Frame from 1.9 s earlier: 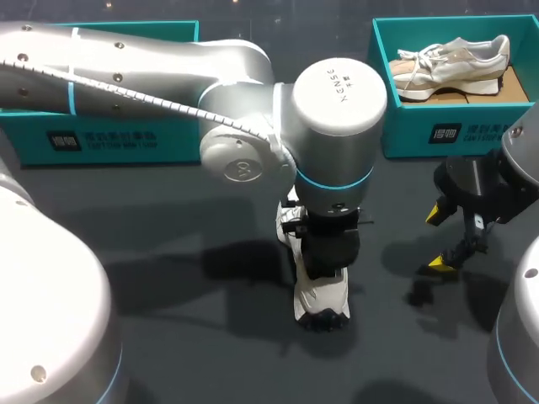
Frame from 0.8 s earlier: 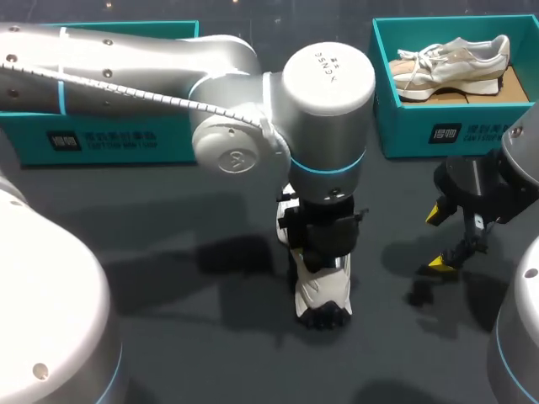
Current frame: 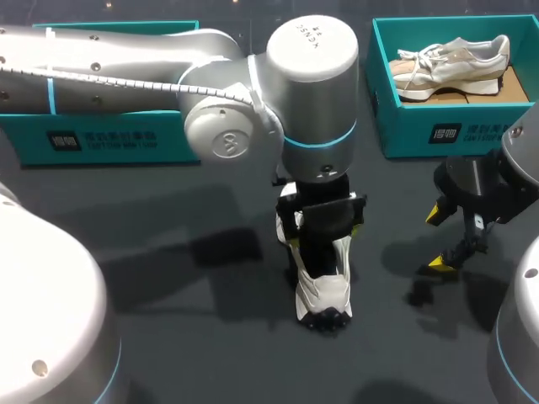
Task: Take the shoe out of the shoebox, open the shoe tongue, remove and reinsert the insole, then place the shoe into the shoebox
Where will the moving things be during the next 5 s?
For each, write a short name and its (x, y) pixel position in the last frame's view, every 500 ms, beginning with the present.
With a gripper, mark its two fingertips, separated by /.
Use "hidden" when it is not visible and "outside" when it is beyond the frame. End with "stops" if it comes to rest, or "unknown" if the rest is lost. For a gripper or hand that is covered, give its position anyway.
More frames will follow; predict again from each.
robot's left gripper: (347, 232)/(300, 243) (341, 221)/(294, 233) (335, 200)/(289, 212) (324, 163)/(296, 171) (318, 156)/(299, 161) (324, 180)/(307, 184) (323, 207)/(308, 210) (328, 222)/(313, 225) (325, 249)/(309, 252) (332, 237)/(304, 247) (336, 222)/(291, 248)

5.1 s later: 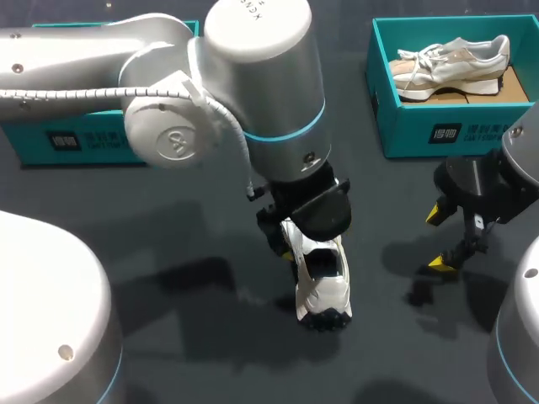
robot's left gripper: (335, 225)/(292, 255) (317, 222)/(292, 267) (314, 241)/(305, 291) (322, 259)/(322, 310) (328, 274)/(331, 318) (330, 279)/(335, 317) (330, 284)/(336, 319) (326, 282)/(334, 323) (326, 288)/(333, 327) (326, 298)/(332, 325) (328, 305)/(331, 321)

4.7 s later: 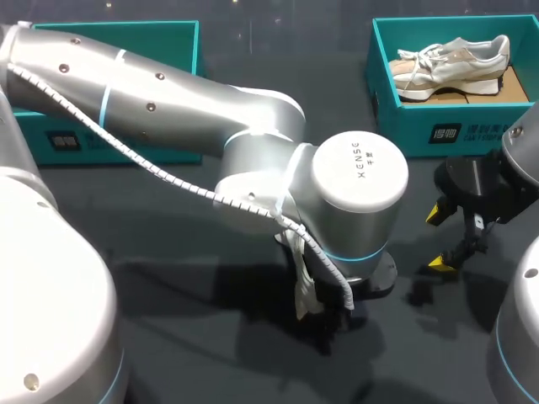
white and black sneaker: (313, 257) (315, 242) (312, 212) (288, 153) (242, 98) (193, 61) (167, 50) (113, 31) (75, 15) (61, 6) (58, 5)
robot's left gripper: (327, 304)/(331, 322) (329, 301)/(331, 318) (324, 267)/(323, 283) (295, 200)/(294, 216) (243, 132)/(242, 146) (185, 90)/(183, 102) (160, 84)/(157, 95) (92, 56)/(89, 65) (65, 39)/(60, 48) (42, 30)/(37, 38) (27, 29)/(21, 37)

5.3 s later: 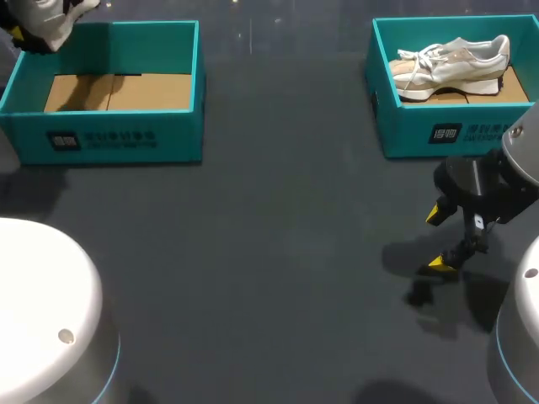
white and black sneaker: (55, 5) (55, 8) (62, 13) (70, 25) (76, 45) (80, 57) (88, 73) (97, 85) (102, 91) (106, 96) (109, 100)
robot's left gripper: (26, 30)/(17, 37) (18, 32)/(8, 39) (5, 35)/outside (3, 41)/outside (7, 54)/outside (11, 62)/outside (23, 75)/(10, 74) (32, 86)/(19, 84) (38, 92)/(26, 90) (42, 99)/(30, 97) (45, 105)/(33, 103)

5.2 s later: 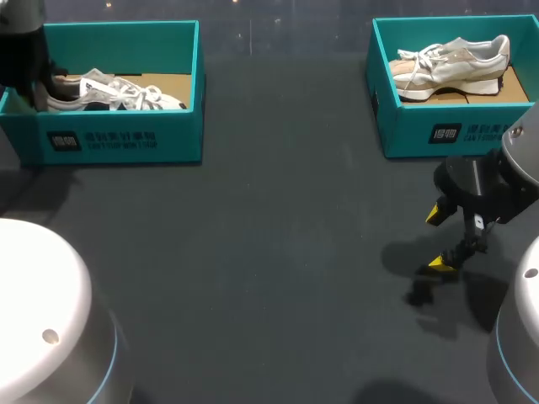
robot's left gripper: (46, 107)/(34, 105) (53, 111)/(42, 110) (55, 116)/(43, 114) (58, 114)/(42, 112) (73, 106)/(34, 103) (73, 81)/(33, 79) (44, 52)/outside (32, 55)/outside stops
robot's right gripper: (433, 269)/(430, 229) (433, 269)/(430, 229) (433, 269)/(430, 229) (433, 269)/(430, 229) (433, 269)/(430, 229) (433, 269)/(430, 229) (433, 269)/(430, 229) (433, 269)/(430, 229) (437, 258)/(436, 219) (456, 163)/(475, 134) (464, 143)/(492, 119)

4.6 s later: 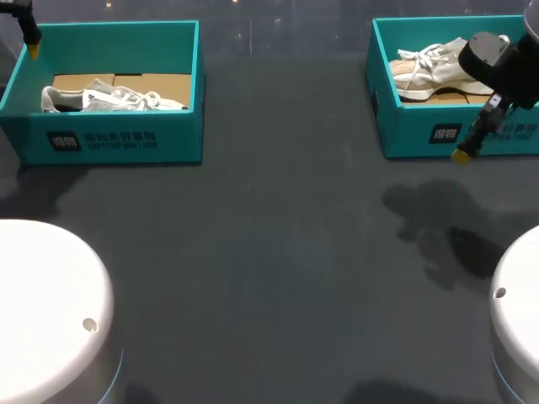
robot's right gripper: (455, 162)/(475, 133) (472, 125)/(503, 105) (488, 85)/(530, 75) (492, 46)/outside (494, 38)/outside (496, 37)/outside (495, 37)/(537, 28) (490, 42)/(530, 32) (487, 48)/(526, 39) (487, 55)/(523, 47) (491, 63)/(517, 59)

